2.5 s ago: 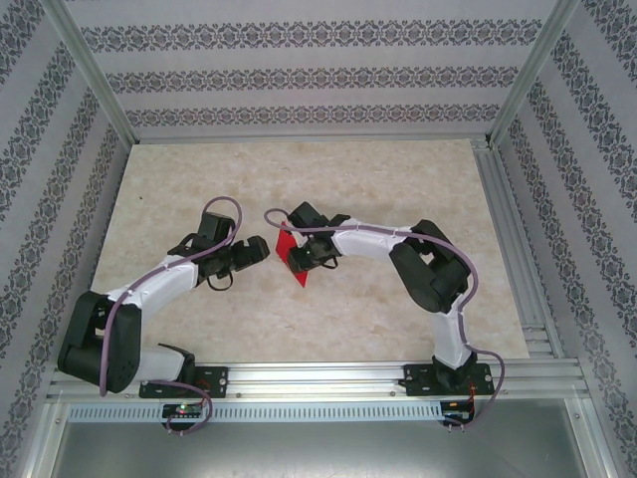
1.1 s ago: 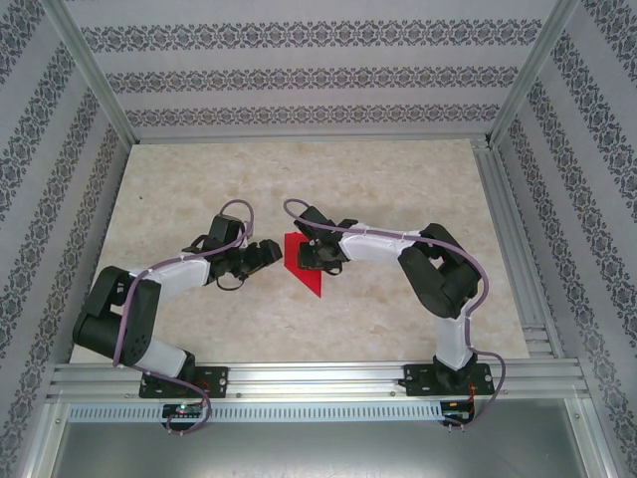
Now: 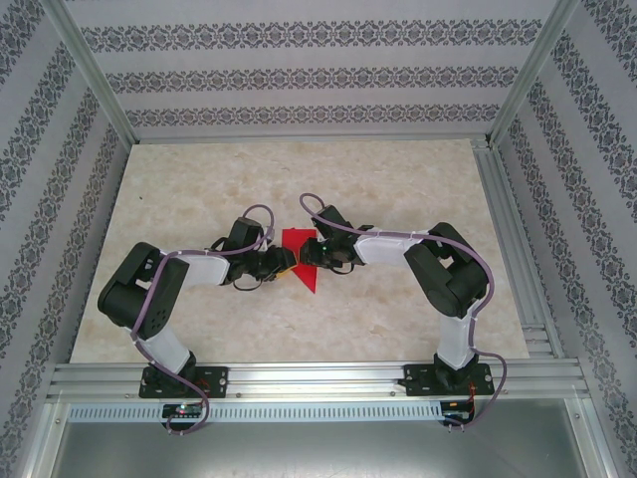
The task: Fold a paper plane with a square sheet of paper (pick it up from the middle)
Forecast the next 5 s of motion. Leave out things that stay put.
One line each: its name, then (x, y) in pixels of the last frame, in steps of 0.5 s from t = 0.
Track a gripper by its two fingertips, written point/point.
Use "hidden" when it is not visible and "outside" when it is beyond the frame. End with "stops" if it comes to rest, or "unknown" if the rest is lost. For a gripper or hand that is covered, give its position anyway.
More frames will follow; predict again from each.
robot's left gripper: (290, 269)/(297, 264) (292, 264)/(297, 260) (291, 263)/(291, 263) (292, 263)/(292, 263) (291, 265)/(296, 262) (292, 258)/(299, 254) (293, 255)/(293, 254) (288, 249)/(289, 249) (288, 254)/(289, 254) stops
robot's right gripper: (303, 260)/(310, 261) (303, 259)/(311, 260) (305, 250)/(317, 251) (307, 263)/(310, 263) (307, 267)/(310, 267) (308, 268)/(311, 267) (310, 268)/(314, 266) (303, 257)/(318, 245) (294, 277)/(306, 265) (297, 277)/(305, 268) (296, 269)/(301, 264)

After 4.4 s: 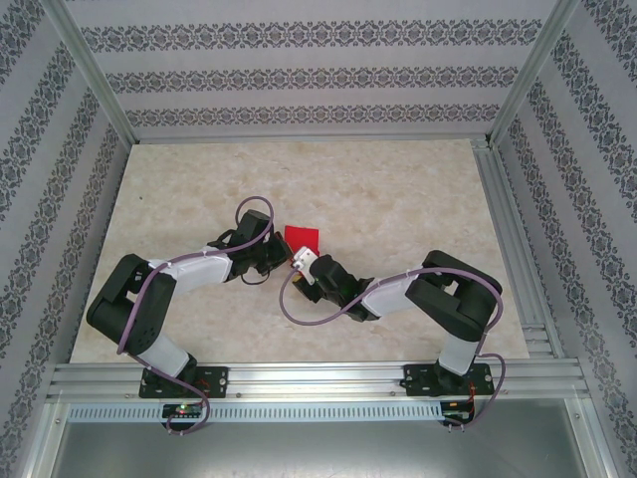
robot's left gripper: (289, 255)/(290, 255) (291, 255)/(292, 254) (282, 257)/(292, 249) (277, 251)/(291, 241) (296, 253)/(304, 248) (304, 250)/(312, 246) stops
robot's right gripper: (297, 278)/(305, 269) (295, 270)/(302, 264) (305, 267)/(305, 267) (312, 255)/(312, 255) (315, 258)/(316, 258) (319, 260)/(320, 260) (321, 259)/(321, 260) (320, 260)/(321, 260) (318, 259)/(319, 259) (314, 259)/(316, 259) (313, 262)/(315, 262)

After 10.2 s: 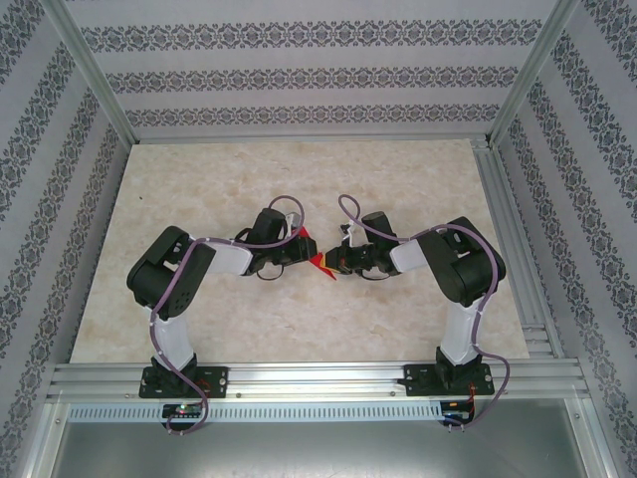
robot's right gripper: (321, 265)/(322, 265) (324, 266)/(328, 267) (324, 269)/(325, 269) (326, 268)/(330, 269) (316, 265)/(317, 265) (321, 271)/(322, 271) (323, 271)/(324, 271) (325, 273)/(326, 273) (325, 270)/(327, 270) (330, 275)/(331, 276) (331, 264)/(334, 265)

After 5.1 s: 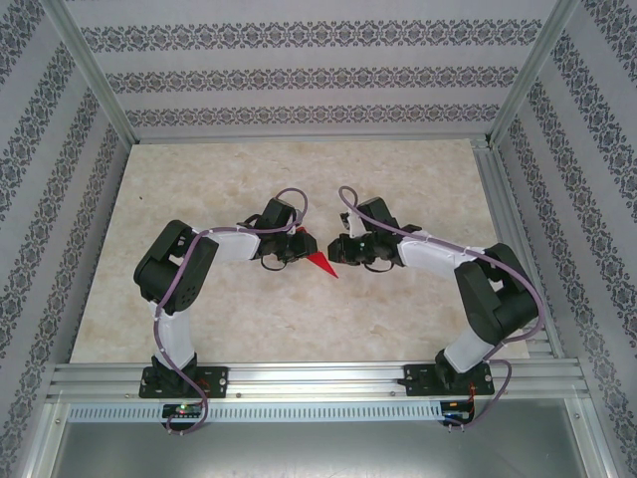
robot's left gripper: (310, 254)/(316, 252) (310, 254)/(316, 252) (311, 252)/(317, 250) (309, 249)/(316, 247) (302, 241)/(309, 240) (298, 237)/(305, 236) (290, 234)/(297, 233) (271, 216)/(279, 215) (313, 255)/(317, 254) (310, 252)/(314, 251) (294, 241)/(298, 240)
robot's right gripper: (327, 257)/(330, 258) (318, 267)/(321, 268) (322, 267)/(325, 268) stops

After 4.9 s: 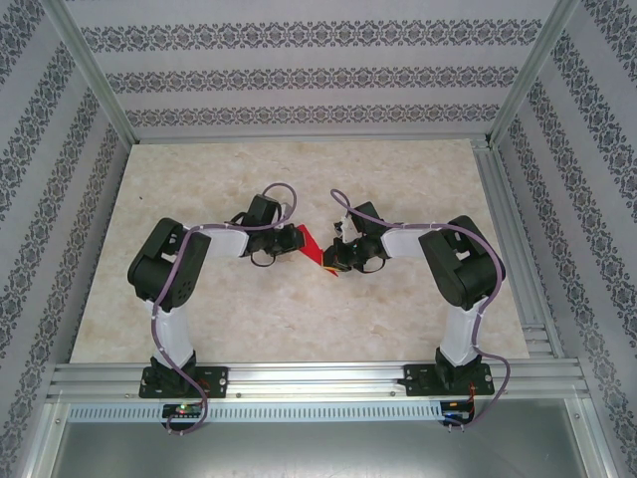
red folded paper: (309, 248) (309, 248) (314, 249) (314, 249) (312, 250) (312, 251) (313, 252) (320, 252) (326, 253) (331, 253) (331, 254)
robot's left gripper: (299, 244)/(302, 243) (273, 228)/(277, 226) (271, 229)/(284, 226) (299, 240)/(325, 240) (299, 245)/(318, 245) (299, 249)/(303, 249) (311, 241)/(312, 241) (336, 233)/(336, 233) (323, 246)/(323, 246) stops
robot's right gripper: (323, 269)/(324, 269) (323, 268)/(324, 268) (324, 238)/(338, 243) (363, 232)/(391, 241) (362, 233)/(389, 242) (361, 237)/(387, 246) (361, 234)/(387, 243) (363, 237)/(387, 243) (344, 256)/(359, 258) (334, 257)/(342, 257) (333, 261)/(344, 262)

